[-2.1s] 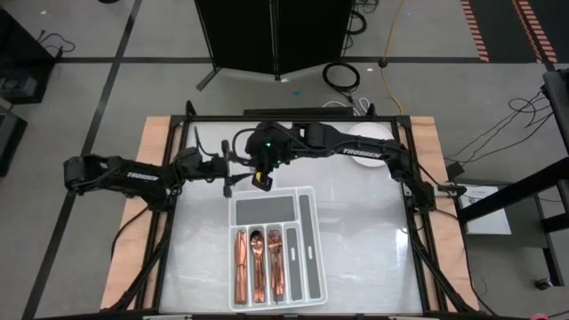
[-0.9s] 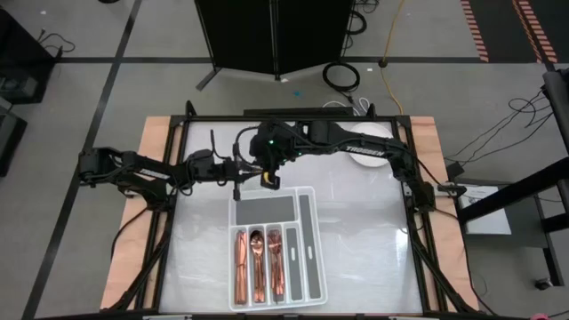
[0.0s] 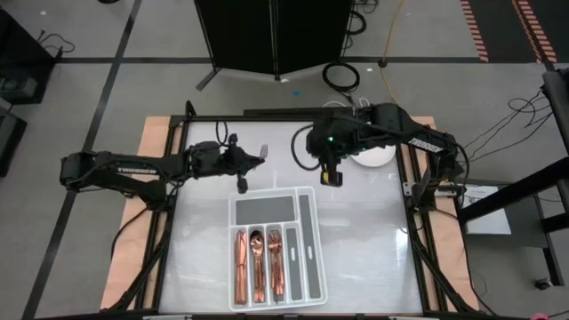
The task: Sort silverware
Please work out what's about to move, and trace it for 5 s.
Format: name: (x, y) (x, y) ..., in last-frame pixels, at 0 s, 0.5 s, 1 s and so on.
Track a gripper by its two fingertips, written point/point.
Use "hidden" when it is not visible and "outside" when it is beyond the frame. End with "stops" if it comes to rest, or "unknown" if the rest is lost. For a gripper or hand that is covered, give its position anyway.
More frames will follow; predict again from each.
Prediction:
copper fork: (255, 169) (250, 193) (257, 237) (274, 259) stops
copper fork: (277, 271) (277, 271) (277, 271) (277, 271) (277, 271) (277, 271) (277, 271) (278, 271) (284, 273) (289, 274) (293, 279)
robot's left gripper: (265, 160)/(265, 160) (255, 196)/(255, 197) (262, 238)/(262, 238) (280, 266)/(280, 266) (271, 266)/(271, 266) (273, 267)/(276, 267) (268, 259)/(274, 260) (275, 246)/(281, 248) (271, 250)/(277, 252) (278, 247)/(278, 247) (286, 242)/(286, 242)
robot's right gripper: (314, 154)/(314, 154) (309, 161)/(309, 161) (319, 174)/(319, 174) (354, 192)/(354, 192) (368, 200)/(368, 200) stops

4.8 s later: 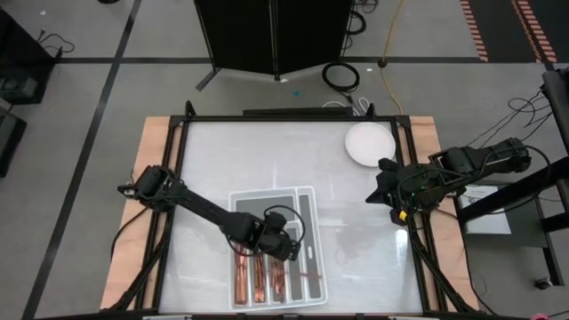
copper fork: (293, 275) (293, 285) (293, 289) (293, 289) (293, 289) (293, 291) (293, 294) stops
robot's left gripper: (286, 242)/(287, 242) (282, 244)/(282, 244) (275, 252)/(275, 252) (278, 254)/(284, 256) (275, 252)/(280, 253) (274, 250)/(280, 253) (275, 243)/(280, 246) (278, 246)/(278, 246) (272, 240)/(272, 240) (271, 246)/(271, 246) (267, 247)/(267, 247)

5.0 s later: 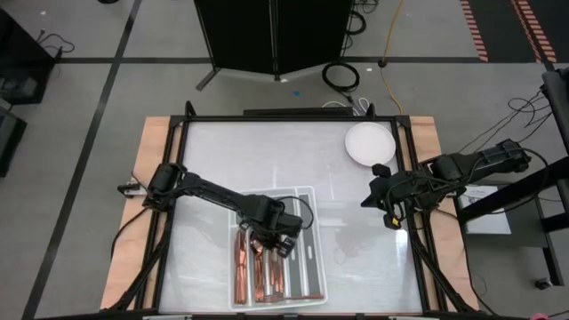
copper fork: (293, 298) (293, 298) (293, 298) (293, 298) (293, 298) (293, 298) (293, 298) (291, 297) (290, 296) (287, 288) (281, 271)
robot's left gripper: (267, 247)/(267, 247) (286, 240)/(286, 240) (275, 232)/(275, 232) (278, 234)/(280, 235) (277, 246)/(282, 252) (262, 282)/(266, 288) (260, 291)/(264, 298) (260, 301)/(264, 307) (263, 303)/(263, 304) (252, 279)/(252, 279) (252, 244)/(252, 244)

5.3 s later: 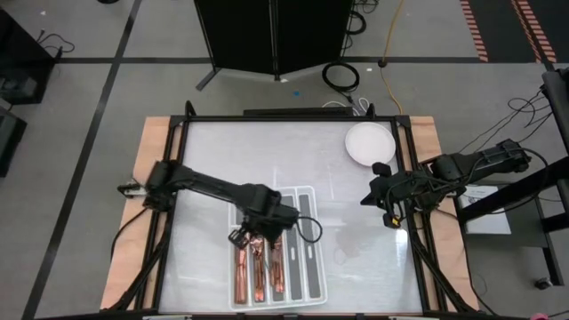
robot's left gripper: (254, 229)/(254, 229) (261, 232)/(261, 232) (267, 227)/(265, 229) (276, 229)/(271, 235) (282, 212)/(279, 221) (259, 208)/(257, 218) (234, 197)/(233, 206) (230, 181)/(230, 190) (228, 176)/(229, 184) (229, 182)/(229, 190) (230, 187)/(231, 194)
robot's right gripper: (361, 204)/(361, 204) (363, 204)/(363, 204) (365, 204)/(365, 204) (365, 204)/(365, 204) (352, 203)/(352, 203) (348, 195)/(348, 195) (354, 190)/(354, 190) (365, 180)/(365, 180) (363, 180)/(363, 180) stops

